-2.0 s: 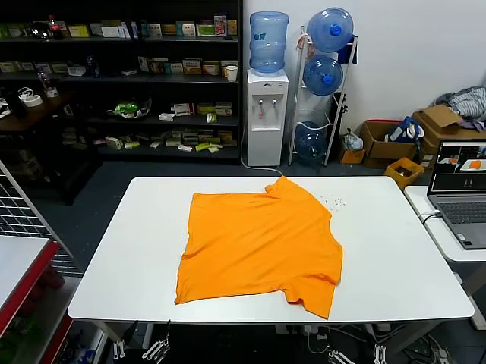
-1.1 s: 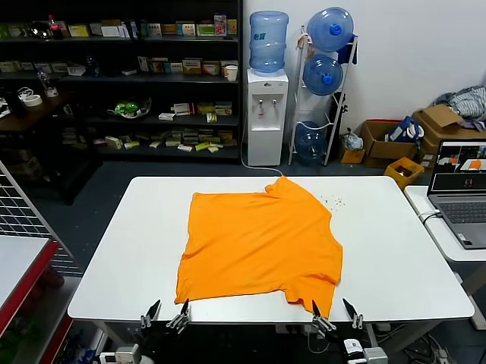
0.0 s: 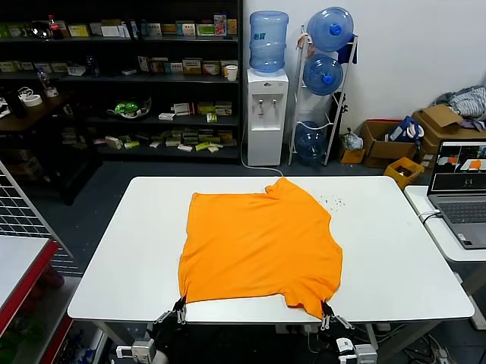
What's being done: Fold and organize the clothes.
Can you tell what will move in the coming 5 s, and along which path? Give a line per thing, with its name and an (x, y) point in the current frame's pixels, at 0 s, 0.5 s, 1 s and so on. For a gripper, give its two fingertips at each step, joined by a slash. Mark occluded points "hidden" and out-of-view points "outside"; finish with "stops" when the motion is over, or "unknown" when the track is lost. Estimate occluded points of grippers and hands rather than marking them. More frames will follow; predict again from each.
orange T-shirt: (260, 246) (260, 260) (262, 253) (262, 249) (263, 246) (263, 246) (263, 246) (263, 246) (263, 246) (262, 252) (262, 259)
robot's left gripper: (183, 301)/(185, 301) (173, 307)/(175, 307) (175, 288)/(177, 288) (185, 267)/(188, 268) (171, 263)/(188, 264) (162, 283)/(191, 284) (166, 279)/(194, 281) (174, 278)/(194, 279) (183, 278)/(187, 278) (173, 276)/(175, 276) (168, 294)/(175, 294)
robot's right gripper: (318, 297)/(316, 297) (330, 306)/(327, 306) (331, 270)/(328, 270) (319, 245)/(316, 245) (325, 239)/(305, 241) (335, 269)/(307, 273) (340, 280)/(312, 283) (335, 283)/(319, 284) (332, 283)/(330, 283) (339, 286)/(336, 286) (345, 300)/(333, 301)

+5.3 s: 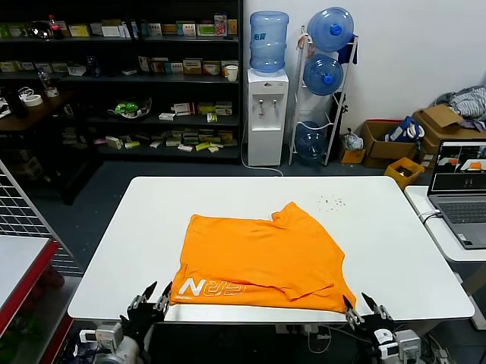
orange T-shirt: (262, 263) (262, 263) (262, 263) (262, 263) (262, 263) (261, 262) (260, 262) (260, 268) (260, 276) stops
robot's left gripper: (156, 285)/(174, 285) (161, 233)/(187, 233) (177, 213)/(200, 214) (183, 215)/(206, 217) (187, 218)/(202, 219) (193, 217)/(195, 217) (191, 219)/(193, 219) (188, 228)/(190, 228) (185, 244)/(190, 245) (176, 258)/(197, 262) (174, 265)/(199, 269)
robot's right gripper: (357, 280)/(333, 284) (336, 215)/(309, 218) (312, 198)/(289, 200) (304, 204)/(282, 206) (294, 208)/(284, 208) (290, 204)/(288, 204) (302, 208)/(300, 208) (312, 232)/(310, 232) (320, 254)/(312, 255) (335, 263)/(310, 267) (340, 267)/(311, 271)

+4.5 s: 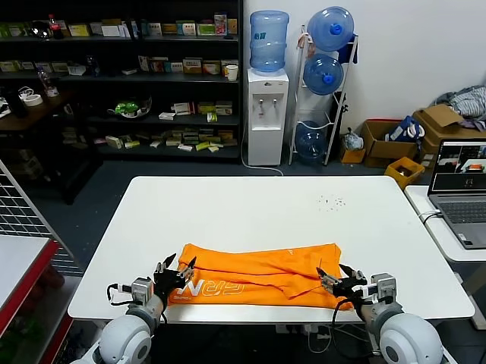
orange T-shirt: (260, 277) (260, 277) (260, 277) (229, 273) (189, 269) (170, 266) (182, 267) (191, 267) stops
robot's left gripper: (176, 258)/(197, 262) (174, 265)/(199, 269) (182, 267)/(192, 269) (183, 267)/(185, 267) (138, 257)/(140, 257) (88, 242)/(90, 243) (159, 250)/(161, 250) (199, 245)/(201, 246) (192, 251)/(207, 252) (144, 254)/(171, 255) (135, 262)/(161, 265)
robot's right gripper: (335, 263)/(310, 267) (340, 267)/(311, 271) (339, 270)/(310, 274) (336, 269)/(307, 273) (331, 266)/(303, 270) (329, 268)/(301, 271) (331, 272)/(302, 275) stops

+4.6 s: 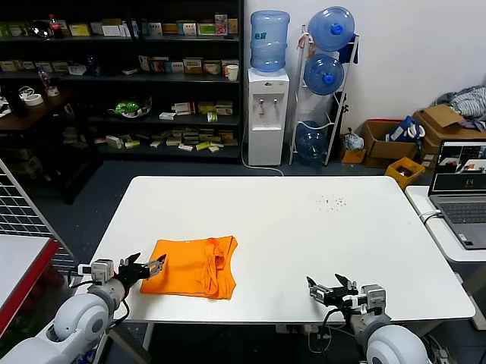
orange T-shirt: (191, 268) (191, 268) (191, 268) (186, 267) (164, 261) (145, 257) (129, 254) (159, 251) (234, 248) (260, 250) (263, 253)
robot's left gripper: (141, 256)/(167, 258) (136, 263)/(160, 265) (148, 263)/(157, 264) (153, 262)/(155, 262) (140, 246)/(142, 246) (94, 235)/(96, 235) (63, 230)/(65, 230) (180, 241)/(181, 241) (271, 236)/(273, 235) (293, 230)/(301, 229) (225, 222)/(246, 222)
robot's right gripper: (329, 272)/(301, 275) (331, 273)/(302, 276) (331, 274)/(302, 277) (331, 273)/(302, 276) (327, 269)/(299, 272) (322, 263)/(295, 266) (322, 263)/(295, 267) (331, 272)/(302, 274) (340, 275)/(310, 276) (343, 266)/(314, 269) (358, 255)/(329, 259)

